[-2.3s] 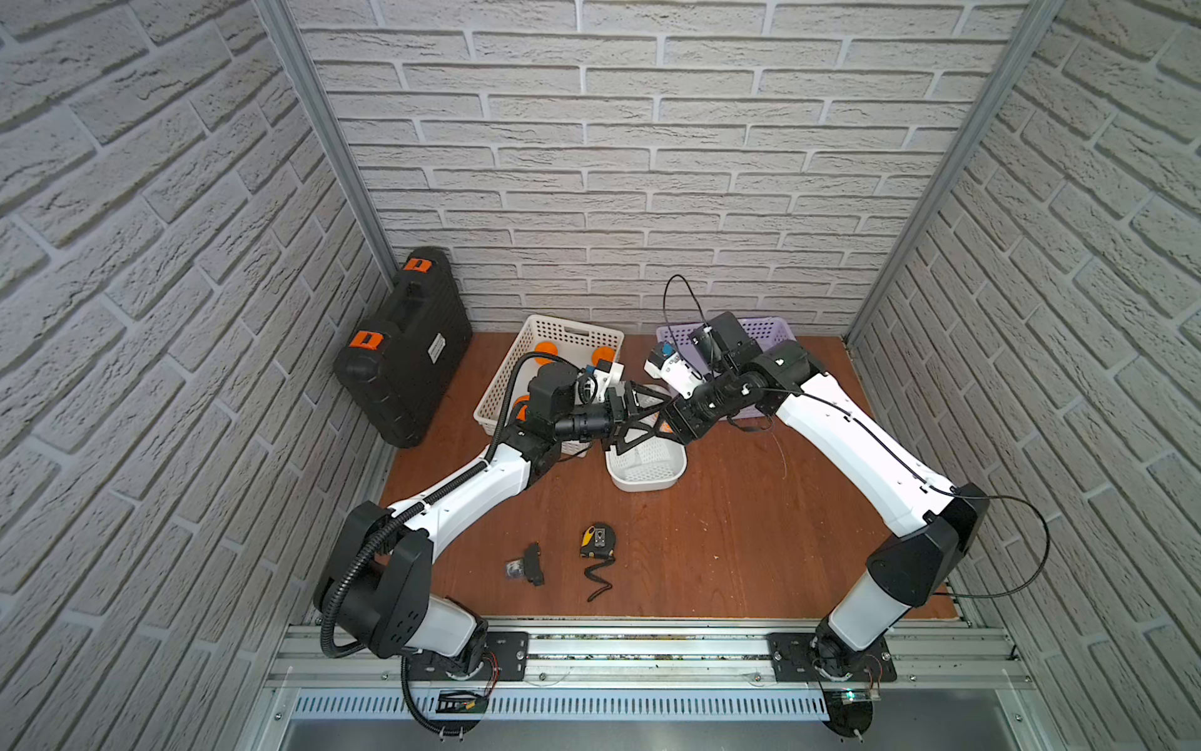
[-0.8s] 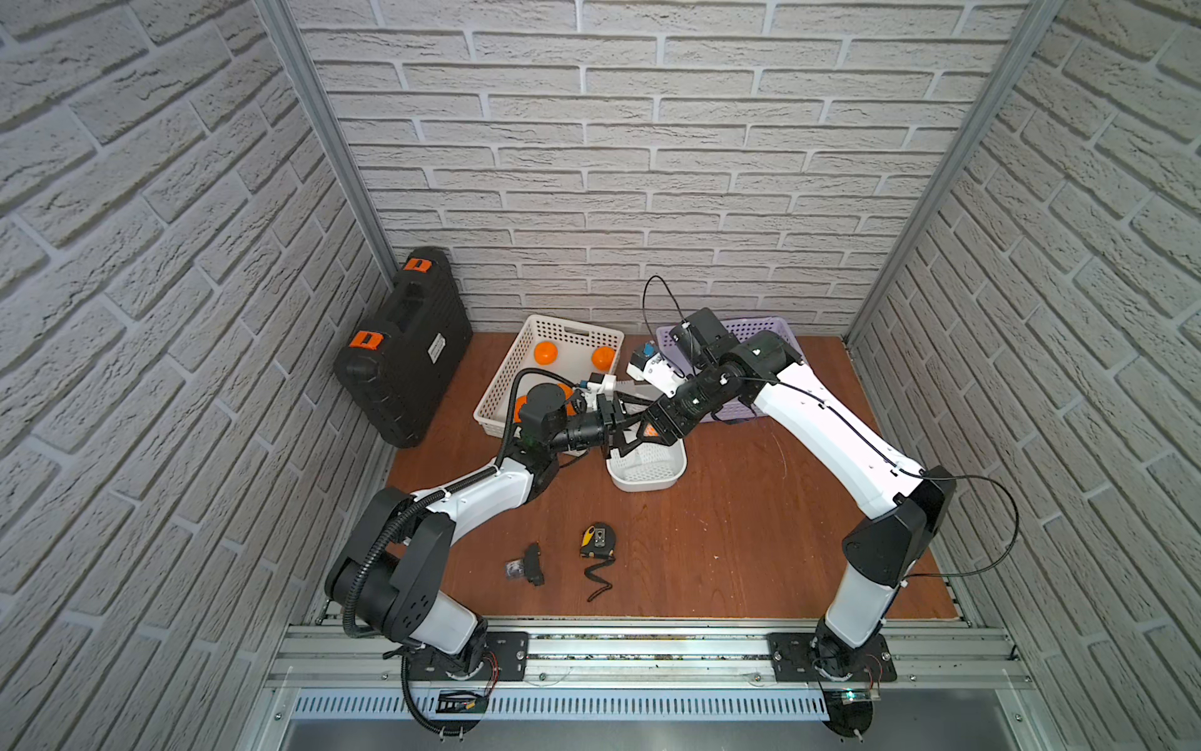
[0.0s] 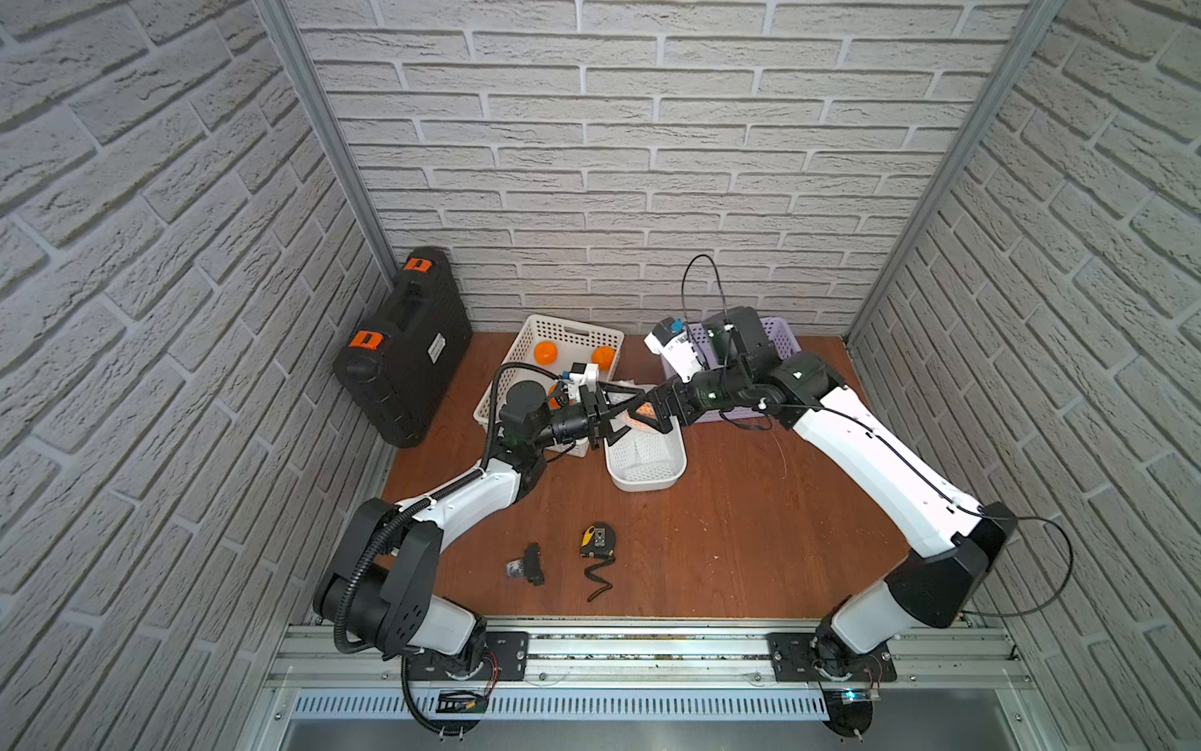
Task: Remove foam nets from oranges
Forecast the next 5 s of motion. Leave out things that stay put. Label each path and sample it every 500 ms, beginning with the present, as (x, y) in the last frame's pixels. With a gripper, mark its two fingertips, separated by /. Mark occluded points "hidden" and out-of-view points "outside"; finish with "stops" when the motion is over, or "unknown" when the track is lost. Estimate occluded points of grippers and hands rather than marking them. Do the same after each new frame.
orange: (642, 411) (637, 409) (642, 407) (643, 405) (644, 404) (645, 404) (650, 405) (656, 409) (664, 412) (669, 415) (674, 420)
robot's left gripper: (643, 415)/(644, 395) (638, 412)/(638, 392) (641, 411)/(642, 391) (645, 408)/(646, 389) (645, 405)/(646, 386) (646, 406)/(647, 387) (653, 408)/(654, 390) (661, 413)/(663, 394) (665, 416)/(668, 396) (654, 422)/(661, 395) (649, 417)/(655, 401)
robot's right gripper: (632, 411)/(663, 391) (691, 428)/(707, 425) (670, 425)/(674, 426) (660, 417)/(665, 418) (657, 417)/(662, 419) (652, 418)/(658, 420) (650, 418)/(660, 420) (649, 415)/(664, 414) (654, 417)/(668, 415) (660, 422)/(676, 418) (664, 427)/(681, 423)

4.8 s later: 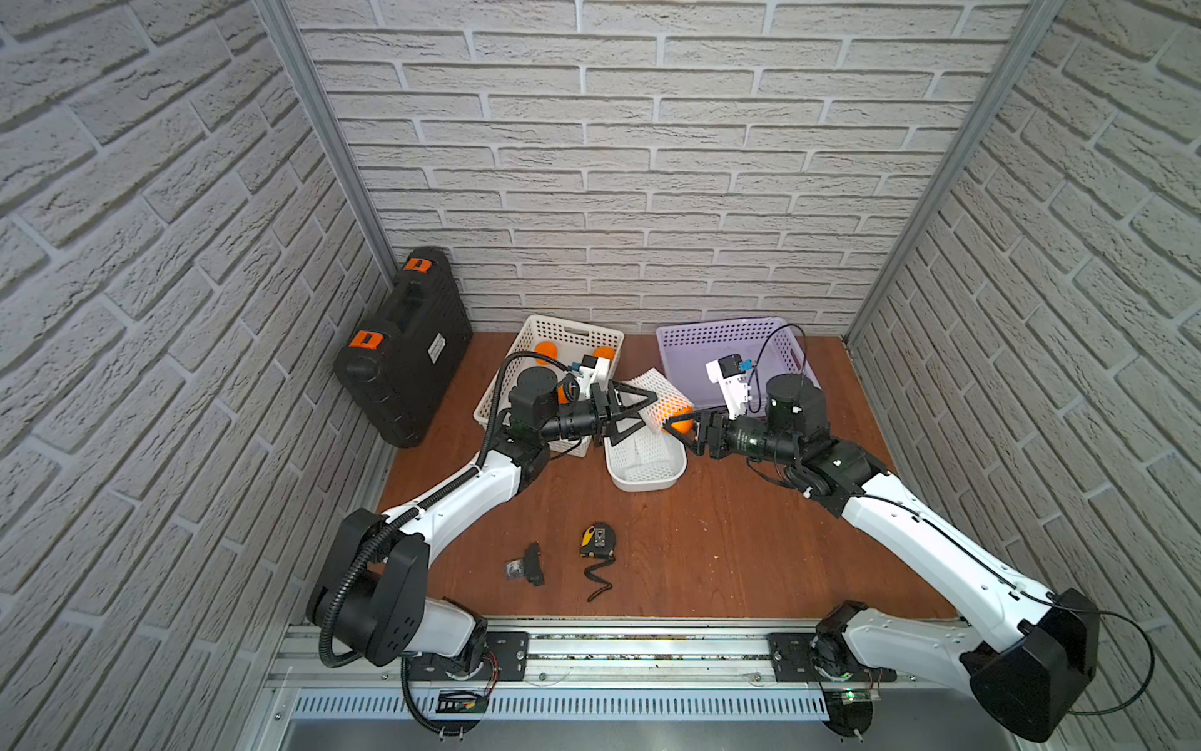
orange: (674, 417) (676, 424) (696, 432) (709, 439) (721, 447) (734, 454) (734, 454) (730, 453) (663, 425) (618, 398) (578, 371)
white foam net: (659, 400) (651, 396) (632, 396) stops
robot's left gripper: (650, 419)/(656, 399) (645, 413)/(650, 400) (629, 408)/(635, 399) (655, 424)/(663, 421) (652, 436)/(662, 434) (643, 436)/(670, 432) (637, 427)/(678, 422) (632, 393)/(677, 387) (493, 414)/(535, 387) (480, 435)/(518, 403) (491, 439)/(526, 406)
robot's right gripper: (663, 424)/(680, 420) (665, 431)/(682, 426) (685, 442)/(702, 435) (707, 452)/(727, 443) (715, 463)/(737, 454) (721, 466)/(744, 457) (721, 464)/(745, 456) (721, 463)/(745, 455) (658, 439)/(681, 431) (581, 390)/(604, 385) (564, 374)/(587, 367)

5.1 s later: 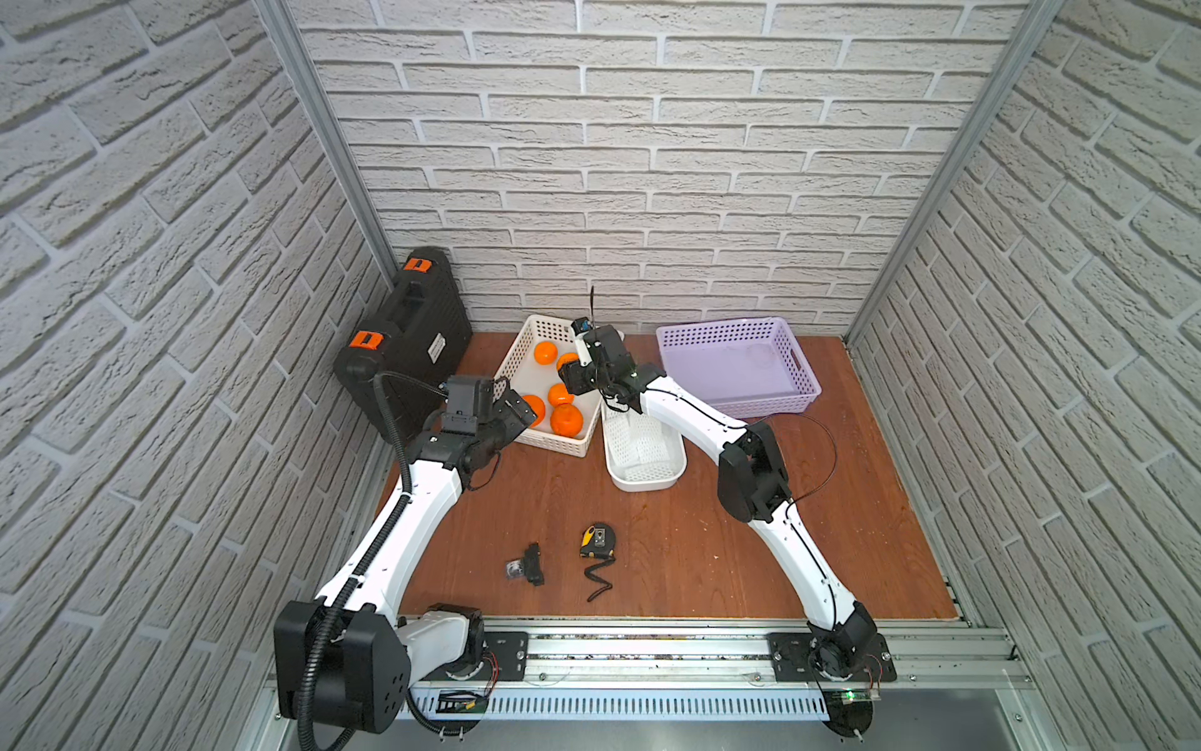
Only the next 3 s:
orange: (570, 366) hidden (599, 374) stops
robot's left gripper: (491, 439)/(526, 406) (493, 438)/(524, 403) (496, 426)/(525, 392) (459, 412)/(498, 382) (412, 462)/(458, 435) (427, 456)/(473, 441) (440, 450)/(486, 440)
robot's right gripper: (563, 370)/(585, 363) (567, 376)/(594, 366) (585, 349)/(619, 339) (761, 365)/(810, 375) (792, 449)/(845, 457) (761, 461)/(809, 456) (752, 445)/(798, 439)

